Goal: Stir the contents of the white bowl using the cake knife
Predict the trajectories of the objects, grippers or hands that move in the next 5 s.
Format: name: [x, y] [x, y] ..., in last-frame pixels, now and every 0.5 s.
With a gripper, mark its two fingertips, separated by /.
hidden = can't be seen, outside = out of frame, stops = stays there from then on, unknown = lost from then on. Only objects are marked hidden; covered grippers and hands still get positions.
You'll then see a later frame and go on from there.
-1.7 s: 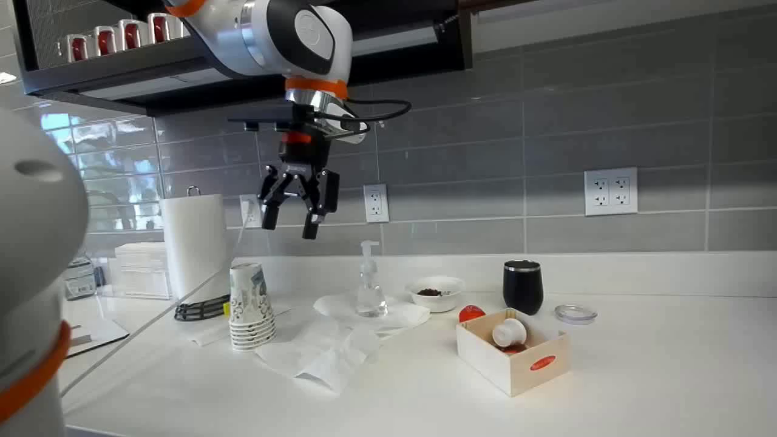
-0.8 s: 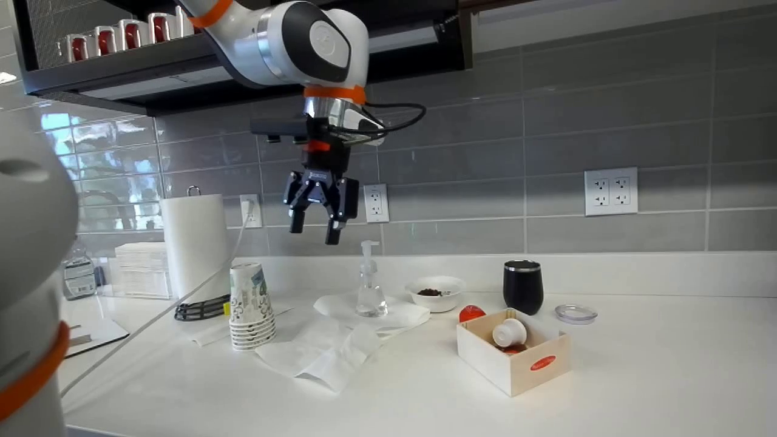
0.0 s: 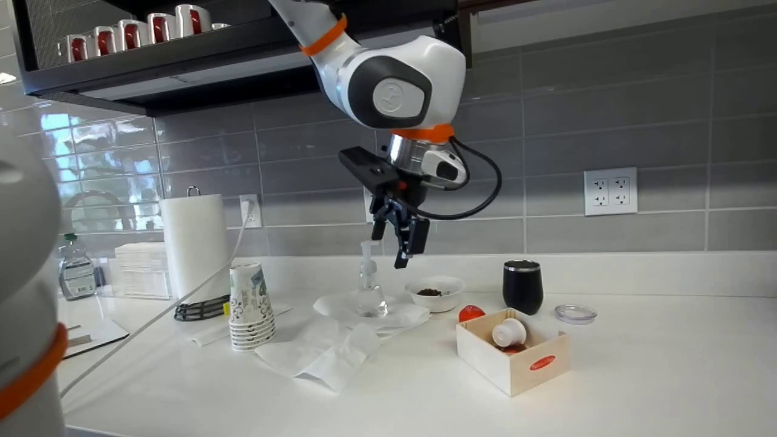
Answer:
white bowl: [435, 294] [435, 294] [435, 294] [435, 294] [435, 294] [453, 292] [464, 292] stops
clear plastic cake knife: [444, 293] [444, 293] [444, 293] [444, 293] [443, 293] [450, 290] [457, 282] [454, 271] [451, 273] [449, 278] [445, 278]
gripper: [400, 266]/[377, 241] [429, 274]/[407, 247] [449, 291]/[427, 263] [449, 304]/[429, 276] [446, 307]/[433, 289] [442, 299]/[440, 296] [443, 288]/[442, 286] [439, 268]/[438, 267] [435, 271]/[434, 270] [436, 276]/[435, 275] [427, 274]/[427, 273]

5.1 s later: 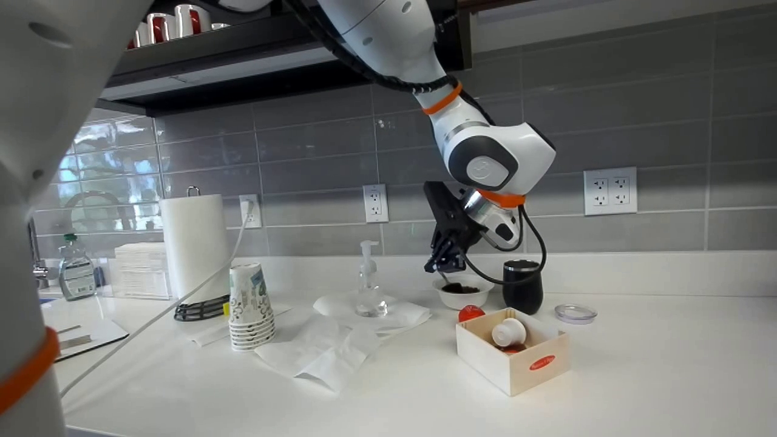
white bowl: [463, 291] [464, 291] [464, 291] [462, 291] [460, 290] [457, 291] [453, 295] [444, 297] stops
clear plastic cake knife: [444, 278] [453, 277] [454, 277] [451, 277] [449, 278] [443, 279] [433, 282] [420, 279] [417, 277] [429, 279] [430, 284]
gripper: [428, 273]/[428, 272] [439, 274]/[439, 272] [439, 274]/[439, 273] [418, 270]/[418, 269] [420, 270]/[420, 268] [433, 275]/[433, 274] [416, 277]/[416, 275] [395, 275]/[394, 274] [395, 268]/[395, 267] [414, 275]/[414, 274] [412, 282]/[411, 281]

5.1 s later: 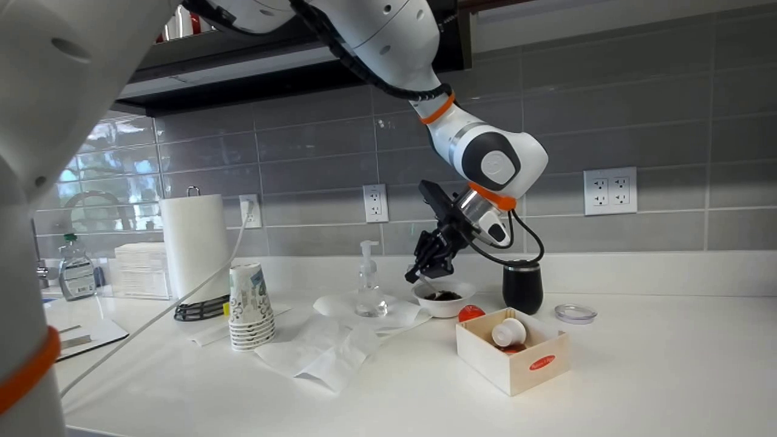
gripper: [410, 283]/[409, 281] [401, 279]/[400, 278] [406, 279]/[405, 277] [420, 284]/[419, 283] [408, 288]/[407, 287] [400, 281]/[399, 280] [393, 272]/[393, 270] [397, 273]/[396, 271] [409, 278]/[409, 276] [405, 278]/[405, 277] [398, 275]/[397, 273]

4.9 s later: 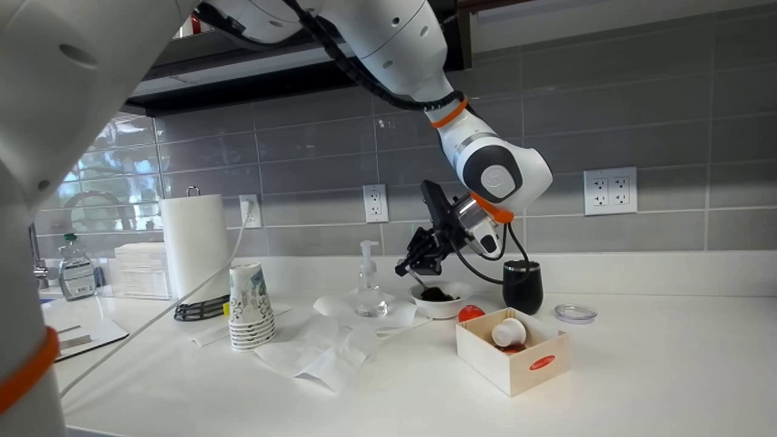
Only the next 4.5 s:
clear plastic cake knife: [420, 282] [418, 286] [416, 290] [409, 297] [404, 304] stops
gripper: [398, 275]/[398, 274] [406, 277]/[405, 275] [407, 289]/[406, 288] [395, 304]/[394, 303] [396, 312]/[389, 299] [404, 310]/[390, 284] [414, 307]/[397, 282] [417, 298]/[397, 277] [415, 297]/[392, 279] [414, 289]/[391, 274]

